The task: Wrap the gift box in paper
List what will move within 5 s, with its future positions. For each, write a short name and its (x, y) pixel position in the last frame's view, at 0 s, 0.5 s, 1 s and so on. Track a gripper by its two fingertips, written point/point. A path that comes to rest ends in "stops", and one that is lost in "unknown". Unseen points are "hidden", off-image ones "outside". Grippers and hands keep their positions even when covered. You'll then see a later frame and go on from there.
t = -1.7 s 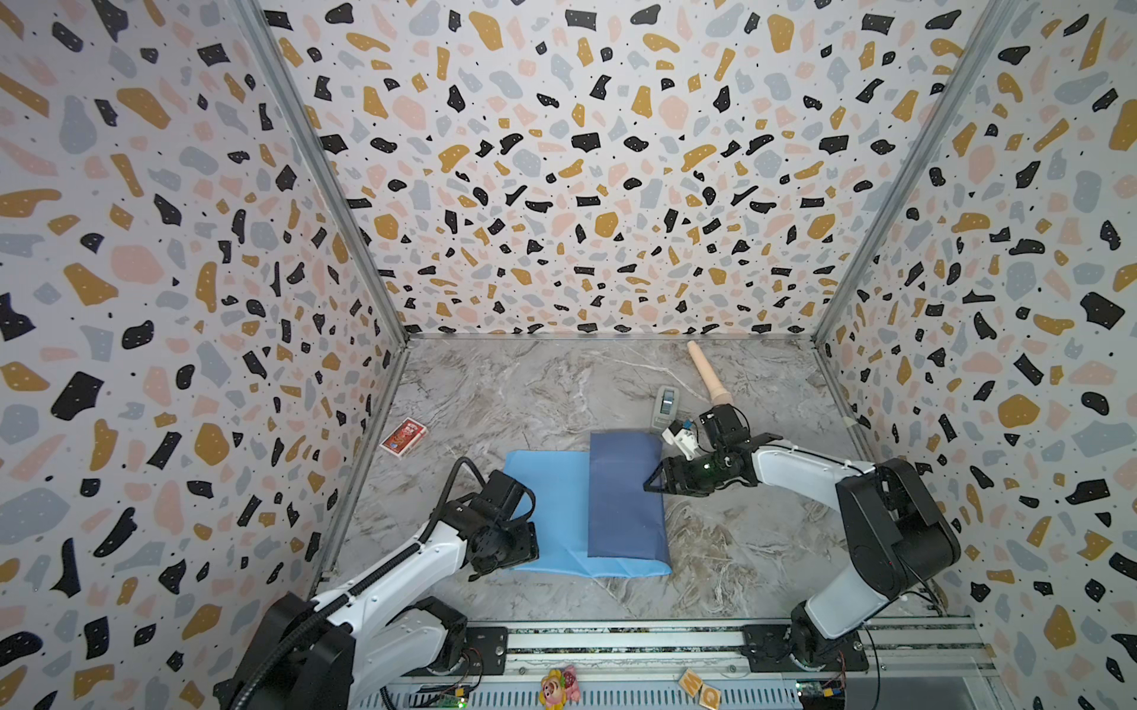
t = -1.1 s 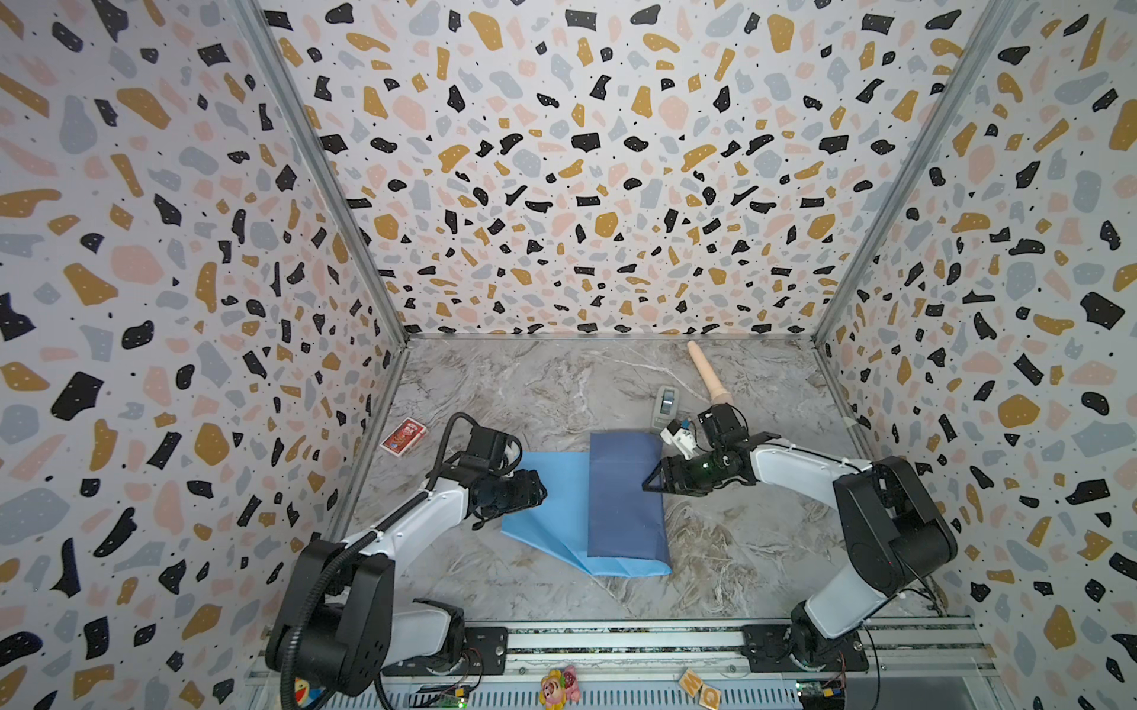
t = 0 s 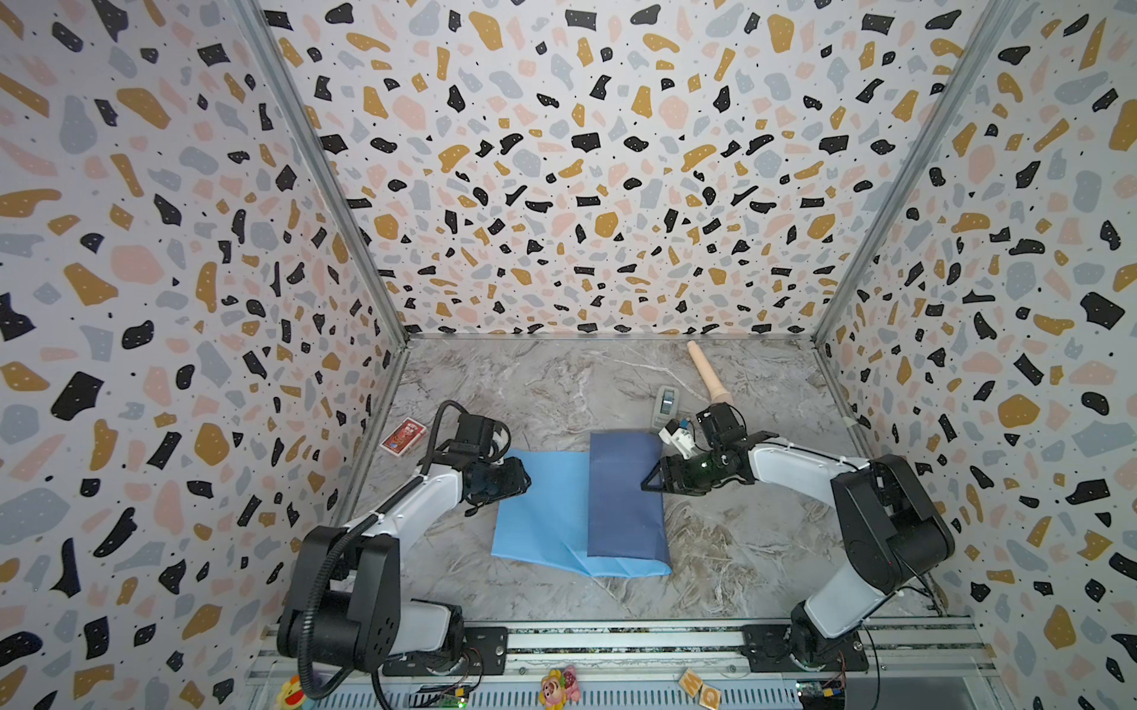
blue wrapping paper: (585, 506) (591, 505) (598, 504) (615, 506) (625, 506) stops
robot's left gripper: (510, 483)/(528, 477) (522, 479)/(522, 479) (551, 466)/(551, 466) (601, 463)/(601, 463) (630, 475)/(630, 475) (638, 484)/(638, 484) (641, 483)/(641, 483) (638, 485)/(638, 485) (638, 485)/(638, 485) (638, 485)/(638, 485) (648, 476)/(648, 476)

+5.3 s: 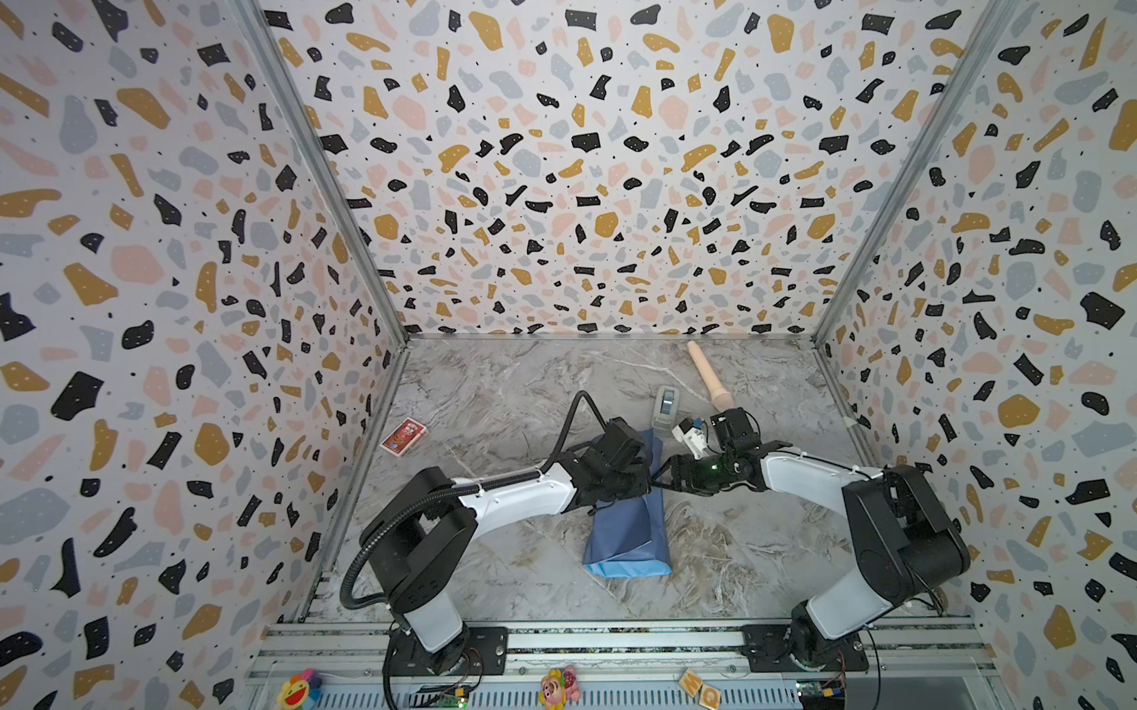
robot's left gripper: (648, 480)/(648, 480) (650, 479)/(650, 479) (650, 480)/(650, 480) (647, 479)/(653, 478) (648, 479)/(661, 475) (648, 479)/(664, 474) (648, 479)/(664, 474) (649, 478)/(666, 474) (595, 458)/(621, 455) (584, 481)/(616, 483) (584, 479)/(617, 483)
robot's right gripper: (651, 482)/(670, 485) (651, 482)/(670, 486) (651, 481)/(671, 485) (651, 480)/(672, 485) (669, 465)/(693, 472) (669, 491)/(690, 498) (655, 497)/(673, 503) stops

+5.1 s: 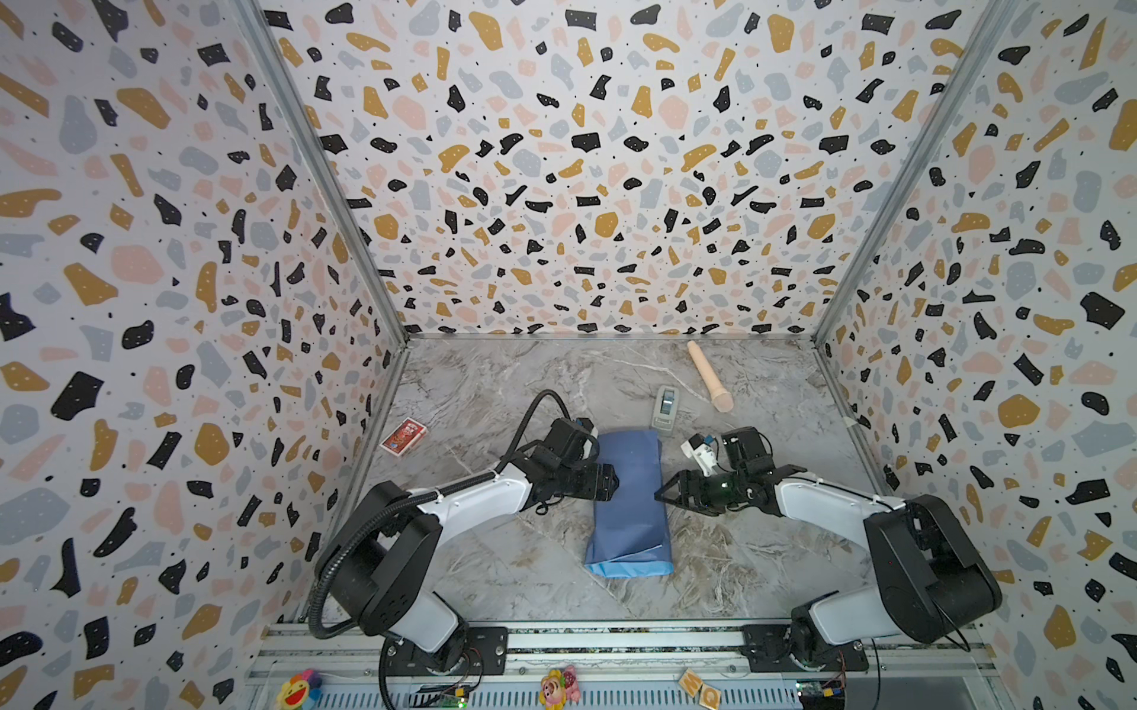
robot's right gripper: (656, 494)/(674, 501) (647, 458)/(668, 468) (661, 460)/(682, 470) (649, 496)/(671, 503) (650, 496)/(669, 502) (652, 492)/(672, 499) (695, 415)/(710, 429) (675, 407)/(686, 416) (665, 409)/(673, 415) stops

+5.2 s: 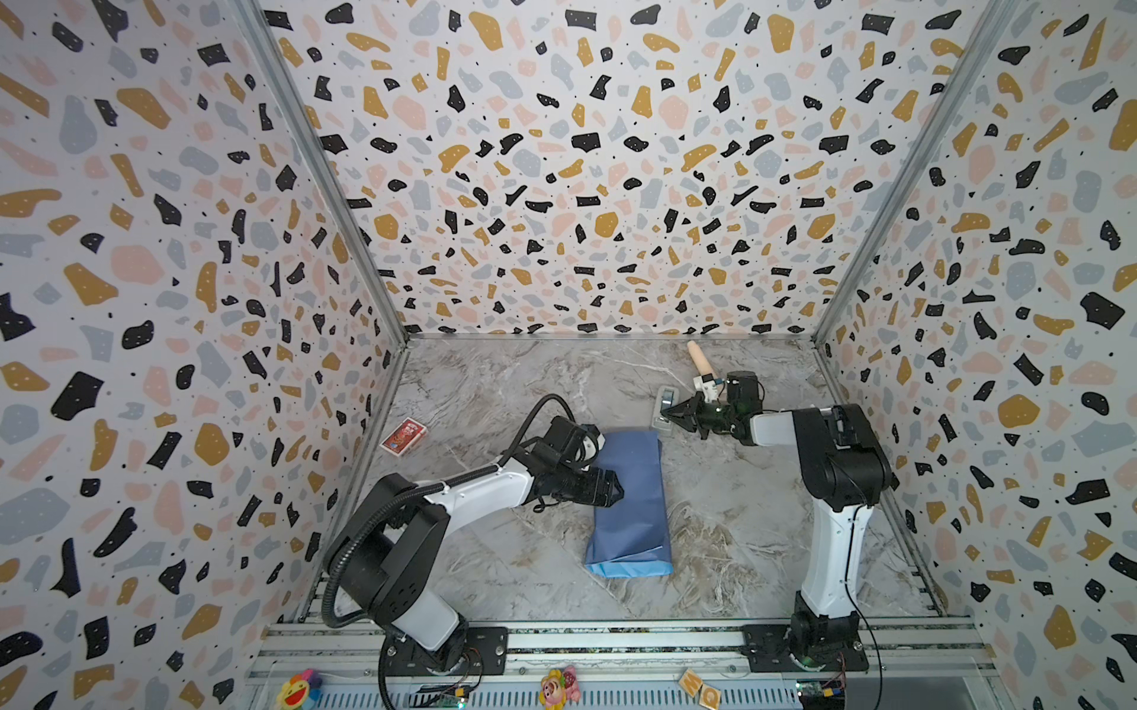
robot's right gripper: (665, 411)/(665, 411) (663, 405)/(663, 405) (662, 414)/(662, 414) (661, 423)/(661, 423) (662, 431)/(662, 431) (664, 432)/(664, 432) (669, 436)/(669, 436) (685, 431)/(685, 431) (657, 461)/(657, 461) (653, 470)/(653, 470) (661, 472)/(661, 472)

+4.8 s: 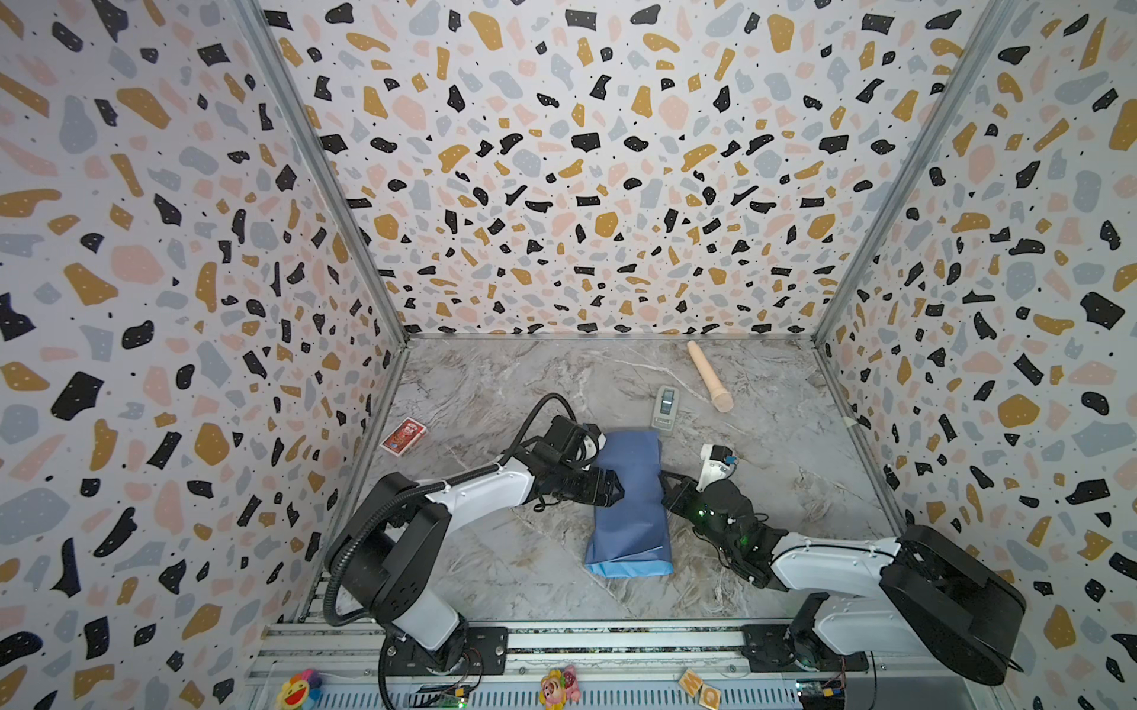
robot's right gripper: (660, 473)/(660, 473) (661, 472)/(661, 472) (662, 476)/(662, 476) (666, 472)/(668, 473) (670, 467)/(678, 473) (682, 453)/(698, 457) (652, 471)/(666, 470) (645, 484)/(659, 484) stops

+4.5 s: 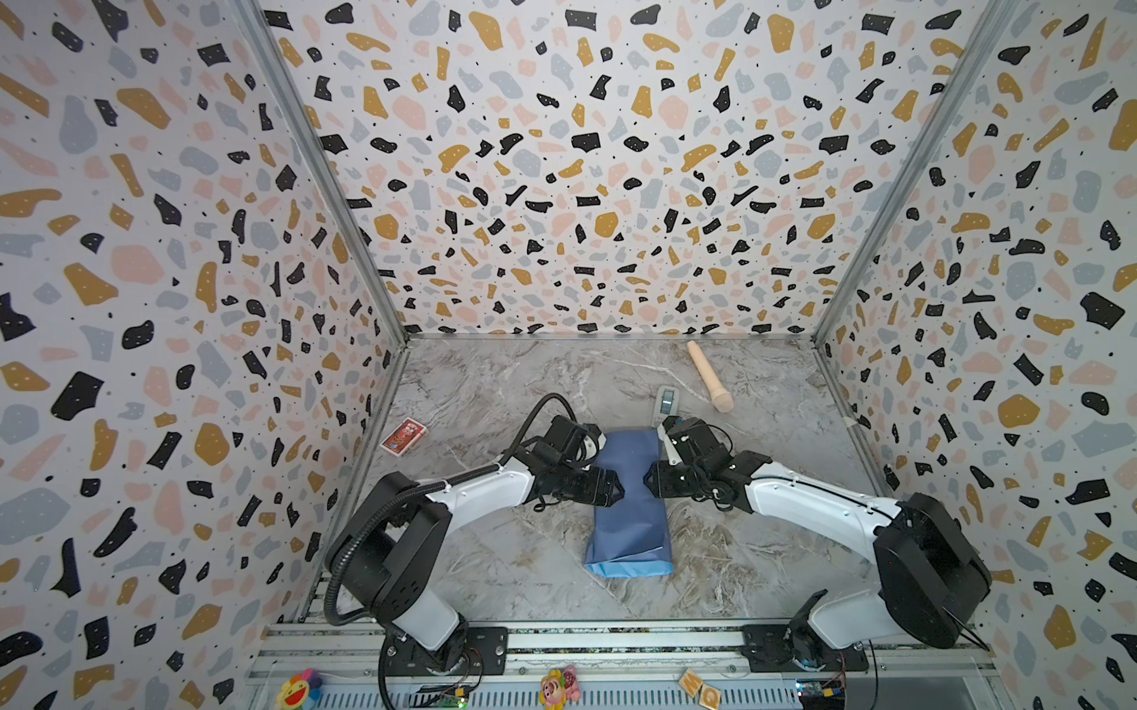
blue wrapping paper: (629, 504) (629, 504) (629, 504) (629, 504) (629, 504) (629, 504) (629, 504) (628, 504) (627, 504) (621, 484) (616, 468)
robot's left gripper: (591, 489)/(621, 493) (591, 488)/(621, 493) (591, 488)/(622, 492) (588, 475)/(624, 477) (578, 472)/(613, 471) (576, 475)/(612, 474) (574, 480)/(610, 480) (574, 484)/(610, 483) (593, 496)/(621, 494) (589, 463)/(617, 458) (565, 481)/(599, 480)
robot's right gripper: (642, 480)/(657, 479) (641, 477)/(656, 479) (643, 473)/(662, 475) (651, 480)/(671, 480) (654, 479)/(673, 480) (654, 476)/(671, 477) (656, 477)/(673, 477) (657, 479)/(675, 479) (642, 492)/(657, 494) (631, 459)/(646, 462) (631, 481)/(653, 479)

